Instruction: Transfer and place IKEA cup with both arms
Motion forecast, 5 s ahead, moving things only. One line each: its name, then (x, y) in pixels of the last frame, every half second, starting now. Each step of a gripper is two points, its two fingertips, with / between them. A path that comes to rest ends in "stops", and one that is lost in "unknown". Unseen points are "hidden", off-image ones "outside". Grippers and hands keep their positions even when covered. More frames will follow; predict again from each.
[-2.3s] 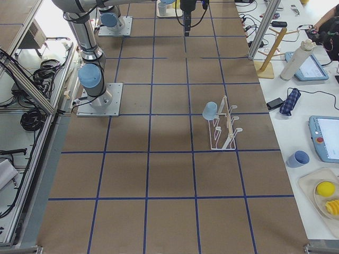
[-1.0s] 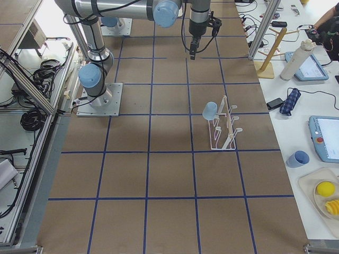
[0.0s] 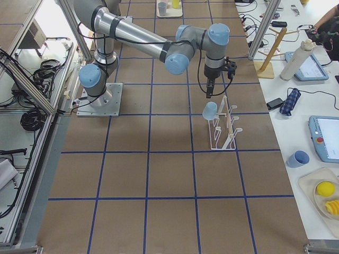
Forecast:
light blue cup: (210, 111) (210, 111) (210, 111) (210, 111) (210, 111) (210, 110) (207, 100) (204, 91) (200, 78) (192, 58) (184, 39)
robot's left gripper: outside outside outside outside outside outside outside outside outside (175, 7)/outside (180, 4)/outside
robot's right gripper: (210, 87)/(209, 100) (210, 96)/(211, 109) (211, 99)/(213, 112) (213, 101)/(214, 113) (213, 102)/(215, 115) (213, 104)/(215, 114) (215, 102)/(216, 112) (213, 89)/(214, 98) (200, 69)/(201, 79) (191, 49)/(188, 60) (187, 32)/(181, 42)

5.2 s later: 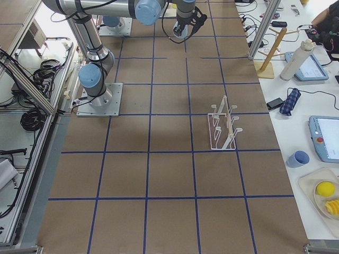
robot's left gripper: (182, 5)/outside (184, 6)/outside (184, 5)/outside (183, 1)/outside (181, 0)/outside (180, 0)/outside outside outside outside outside outside
robot's right gripper: (187, 26)/(180, 35) (188, 20)/(179, 27) (185, 6)/(175, 11) (186, 4)/(175, 9) (186, 2)/(176, 6) (184, 0)/(174, 5) outside/(173, 6) (191, 5)/(178, 13) (193, 23)/(181, 33) (185, 37)/(179, 46) (185, 41)/(184, 50)

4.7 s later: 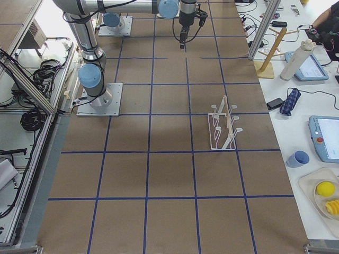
robot's left gripper: outside outside outside outside (177, 2)/(177, 2) (176, 7)/(176, 7) (176, 11)/(176, 11) (175, 11)/(175, 13) (178, 1)/(178, 5) outside outside
robot's right gripper: (185, 39)/(181, 48) (185, 41)/(185, 50) (185, 39)/(186, 48) stops

